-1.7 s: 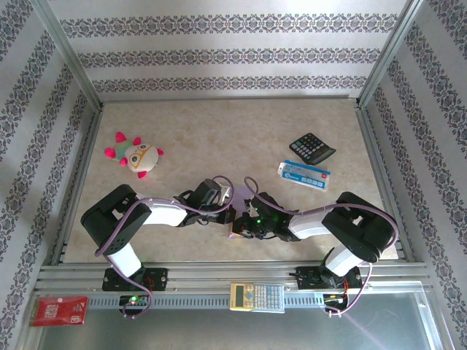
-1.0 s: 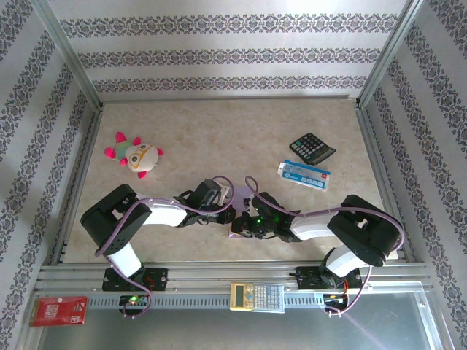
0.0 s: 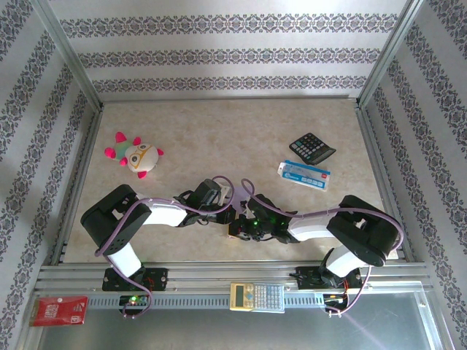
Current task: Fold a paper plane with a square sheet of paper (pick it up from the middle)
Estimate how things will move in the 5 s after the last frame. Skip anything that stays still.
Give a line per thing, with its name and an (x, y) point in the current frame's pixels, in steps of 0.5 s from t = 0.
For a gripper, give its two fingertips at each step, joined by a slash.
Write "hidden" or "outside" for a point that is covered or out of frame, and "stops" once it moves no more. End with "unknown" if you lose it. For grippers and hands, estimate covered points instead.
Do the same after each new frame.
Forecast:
robot's right gripper: (228, 233)/(228, 233) (228, 235)/(228, 235) (227, 235)/(228, 235) (233, 221)/(233, 221) (241, 216)/(241, 216) (244, 216)/(244, 216) (246, 212)/(246, 212) (247, 208)/(247, 208) (241, 218)/(241, 218) stops

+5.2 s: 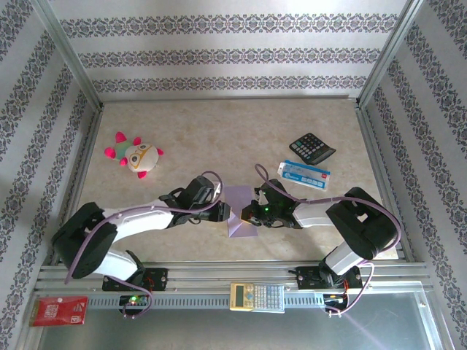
robot's left gripper: (224, 212)/(230, 213) (237, 224)/(237, 224) (241, 221)/(242, 221) (239, 224)/(239, 224) (234, 227)/(235, 227) (228, 229)/(229, 229) (233, 223)/(233, 223) stops

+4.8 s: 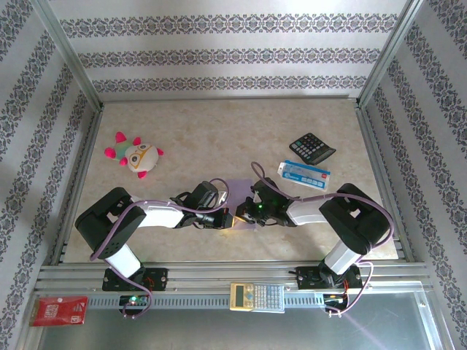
robot's left gripper: (232, 225)/(232, 225) (232, 225)/(232, 225) (232, 225)/(232, 225) (232, 220)/(235, 220) (233, 205)/(234, 205) stops
robot's right gripper: (236, 215)/(236, 215) (244, 207)/(244, 207) (254, 199)/(254, 200) (258, 194)/(260, 195) (256, 210)/(262, 212) (251, 225)/(257, 227) (250, 225)/(257, 227) (250, 224)/(256, 226) (250, 224)/(255, 226) (246, 220)/(250, 221) (247, 222)/(253, 223)

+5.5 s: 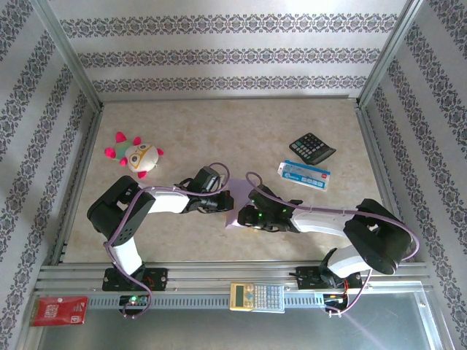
purple paper sheet: (241, 203) (240, 201) (241, 203) (241, 203) (241, 204) (241, 204) (243, 201) (262, 192) (242, 205) (235, 208) (234, 208)
robot's left gripper: (233, 207)/(233, 207) (233, 207)/(233, 207) (233, 207)/(233, 207) (233, 207)/(233, 207) (233, 207)/(233, 207) (233, 207)/(233, 207) (231, 204)/(237, 203) (210, 179)/(218, 177) (201, 189)/(208, 185) (220, 185)/(224, 182) (230, 190)/(234, 188)
robot's right gripper: (241, 220)/(248, 221) (239, 214)/(248, 217) (242, 217)/(251, 220) (247, 215)/(250, 216) (249, 218)/(253, 220) (250, 222)/(252, 223) (255, 218)/(255, 218) (261, 190)/(261, 190) (235, 223)/(235, 223) (229, 224)/(230, 224) (227, 223)/(228, 223)

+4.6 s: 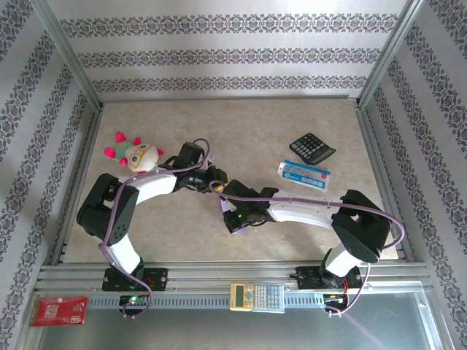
robot's left gripper: (225, 185)/(229, 183) (230, 191)/(234, 189) stops
robot's right gripper: (229, 224)/(229, 224) (226, 223)/(228, 222) (229, 224)/(230, 223) (233, 216)/(234, 215) (232, 216)/(233, 215) (235, 213)/(236, 213) (237, 211)/(238, 211) stops

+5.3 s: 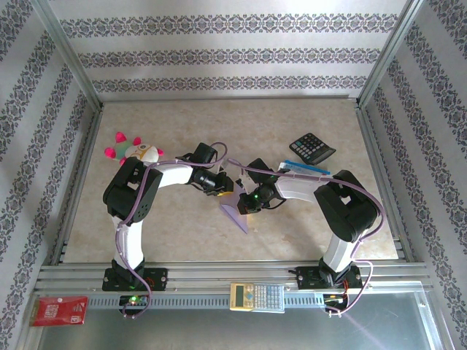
robot's left gripper: (230, 193)/(233, 192) (230, 193)/(233, 192) (230, 187)/(234, 186) (229, 186)/(233, 185) (215, 192)/(216, 192) (235, 218)/(235, 217) (240, 217)/(241, 217) (239, 220)/(240, 220) stops
robot's right gripper: (241, 212)/(241, 212) (241, 212)/(241, 212) (241, 212)/(241, 212) (240, 212)/(240, 212) (236, 207)/(237, 207) stops

